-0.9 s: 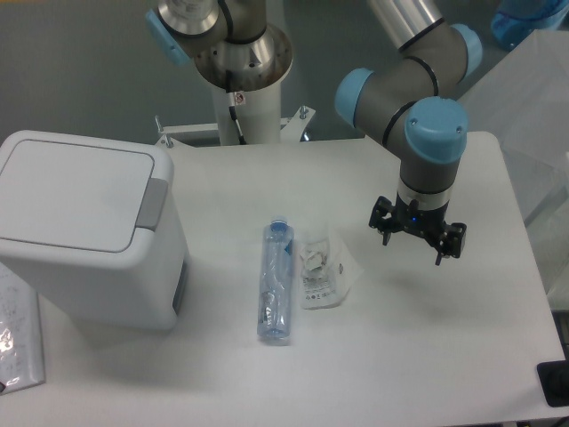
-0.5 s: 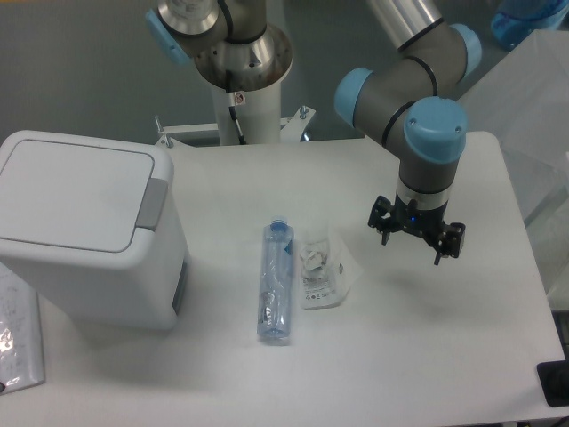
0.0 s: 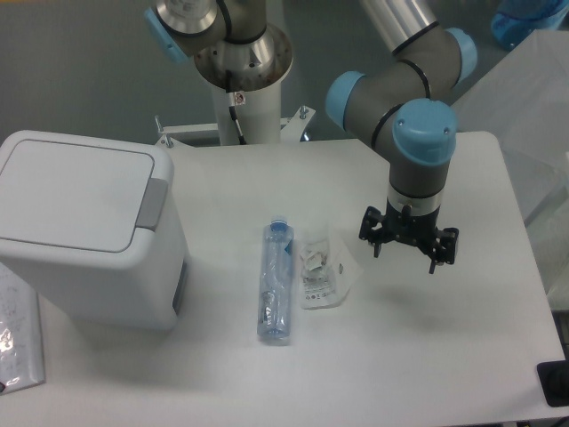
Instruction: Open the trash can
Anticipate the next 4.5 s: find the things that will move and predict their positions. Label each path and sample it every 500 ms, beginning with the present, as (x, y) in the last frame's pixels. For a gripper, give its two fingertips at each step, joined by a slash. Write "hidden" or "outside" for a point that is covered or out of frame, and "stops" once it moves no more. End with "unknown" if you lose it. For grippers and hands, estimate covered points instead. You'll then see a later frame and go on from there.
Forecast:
white trash can lid: (73, 194) (73, 194) (73, 194) (73, 194) (73, 194) (73, 194) (73, 194) (51, 182) (29, 171) (9, 160)
gripper: (432, 267)/(381, 252) (407, 288)/(350, 281) (362, 278)/(297, 268) (257, 249)/(191, 227) (214, 228)/(151, 205) (215, 232)/(153, 210) (217, 234)/(155, 212) (217, 237)/(156, 215) (219, 236)/(156, 214) (303, 252)/(235, 234)

